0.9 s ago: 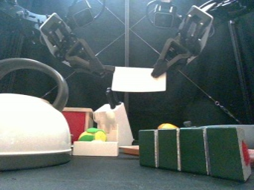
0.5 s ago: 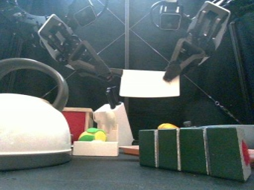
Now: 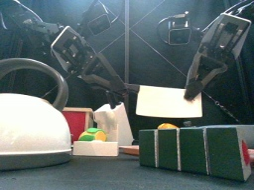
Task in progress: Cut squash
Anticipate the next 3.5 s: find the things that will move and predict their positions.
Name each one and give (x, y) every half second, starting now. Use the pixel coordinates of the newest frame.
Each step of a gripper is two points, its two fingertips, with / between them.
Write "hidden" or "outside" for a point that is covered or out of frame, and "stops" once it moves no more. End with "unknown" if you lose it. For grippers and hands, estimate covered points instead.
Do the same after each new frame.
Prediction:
toy cleaver with white blade: (161, 100) (167, 107) (167, 110) (166, 116) (166, 121) (166, 126) (163, 123) (160, 115)
left gripper: (124, 93)/(127, 90) (129, 100)/(132, 98) (128, 104)/(131, 101) (127, 110)/(130, 107) (127, 115)/(130, 112) (126, 121)/(129, 117) (124, 117)/(127, 114) (121, 107)/(124, 104)
right gripper: (188, 100)/(188, 97) (194, 106)/(194, 103) (194, 110)/(194, 107) (194, 116)/(194, 113) (195, 121)/(194, 118) (195, 127)/(194, 124) (193, 124)/(192, 121) (188, 116)/(187, 113)

